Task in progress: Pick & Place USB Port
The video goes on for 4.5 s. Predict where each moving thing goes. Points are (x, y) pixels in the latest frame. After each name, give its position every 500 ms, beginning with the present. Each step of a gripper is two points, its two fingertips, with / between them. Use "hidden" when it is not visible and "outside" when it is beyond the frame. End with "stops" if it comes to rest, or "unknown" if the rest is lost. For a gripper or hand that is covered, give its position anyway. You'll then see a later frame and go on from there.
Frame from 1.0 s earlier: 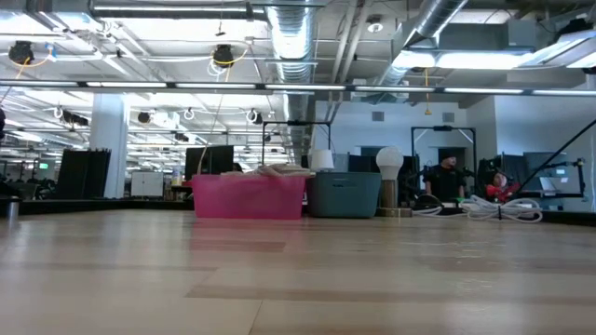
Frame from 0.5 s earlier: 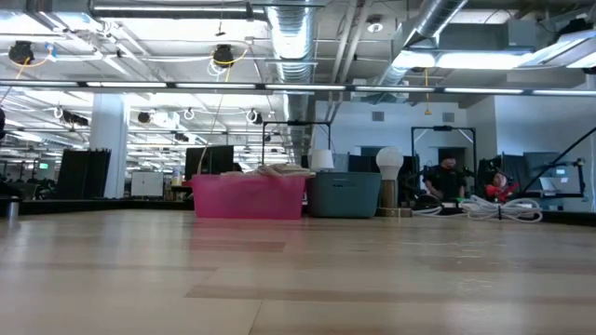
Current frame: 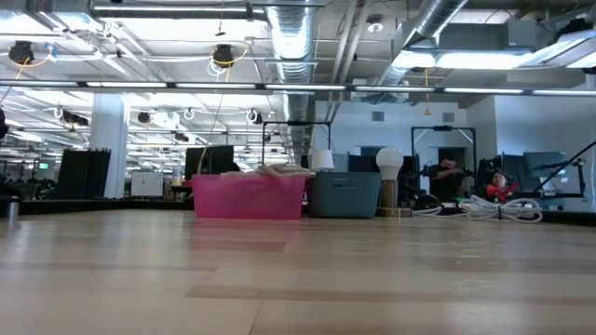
robot's left gripper: outside outside outside (148, 20)/(146, 15) (162, 62)/(160, 59) stops
robot's right gripper: outside outside outside outside outside (487, 25)/(487, 25) (481, 50)/(481, 50) (480, 69)/(480, 69) stops

